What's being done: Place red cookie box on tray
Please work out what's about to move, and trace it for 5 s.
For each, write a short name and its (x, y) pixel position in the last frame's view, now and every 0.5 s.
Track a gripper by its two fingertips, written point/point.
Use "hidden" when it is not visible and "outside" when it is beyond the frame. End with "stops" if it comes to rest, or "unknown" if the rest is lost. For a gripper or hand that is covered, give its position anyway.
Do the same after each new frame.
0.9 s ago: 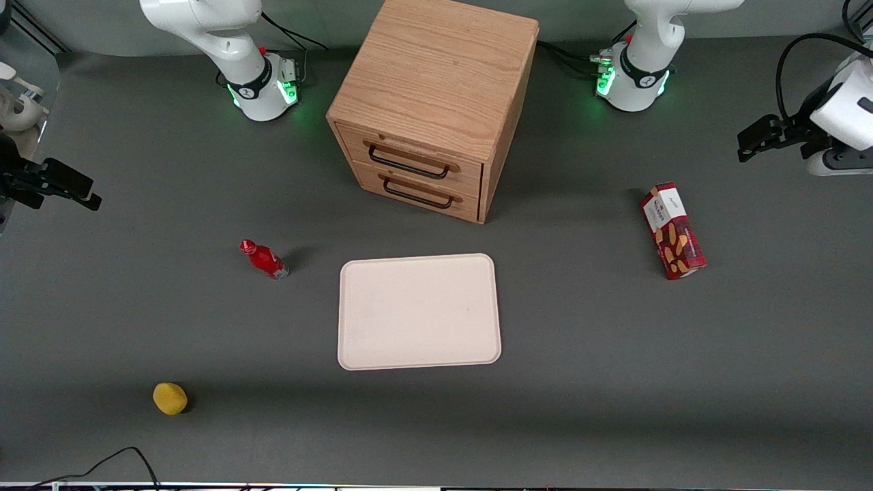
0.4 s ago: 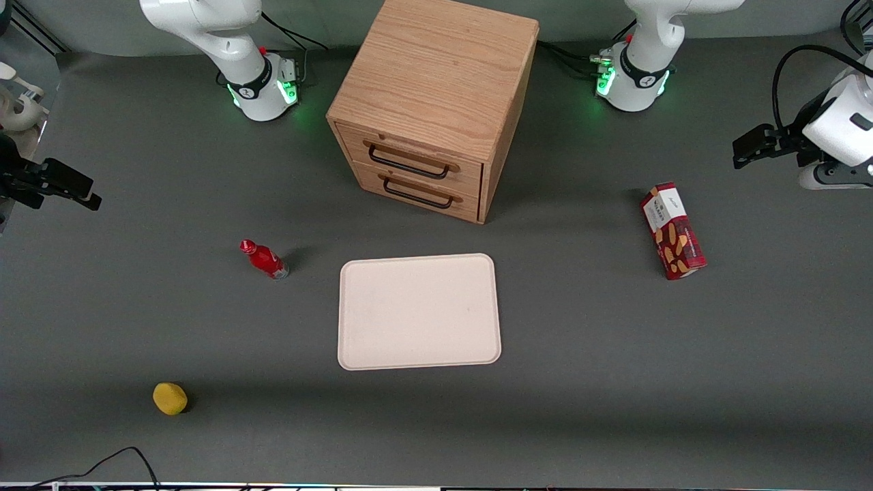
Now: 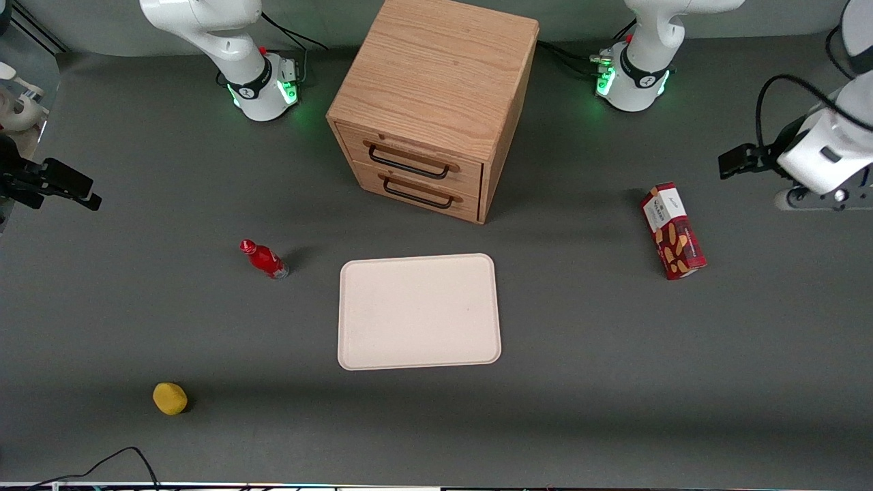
red cookie box: (674, 232) (674, 232) (674, 232) (674, 232) (674, 232) (671, 216) (677, 165) (634, 165) (541, 234) (481, 271) (465, 283)
gripper: (724, 174)/(780, 172) (693, 212)/(739, 210) (682, 228)/(721, 223) (667, 237)/(701, 231) (672, 238)/(687, 235) (675, 224)/(678, 223) (692, 166)/(696, 165) (633, 171)/(639, 170) (535, 254)/(539, 251) (482, 280)/(488, 277) (464, 291)/(469, 289)

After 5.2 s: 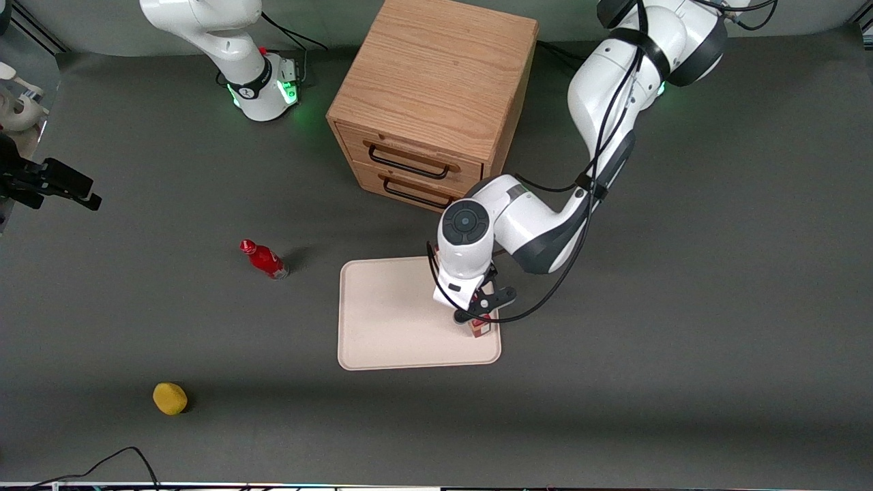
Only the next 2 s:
gripper: (465, 296)/(470, 294) (461, 301)/(475, 295) (461, 297)/(497, 282) (518, 254)/(566, 246) (660, 214)/(715, 212)

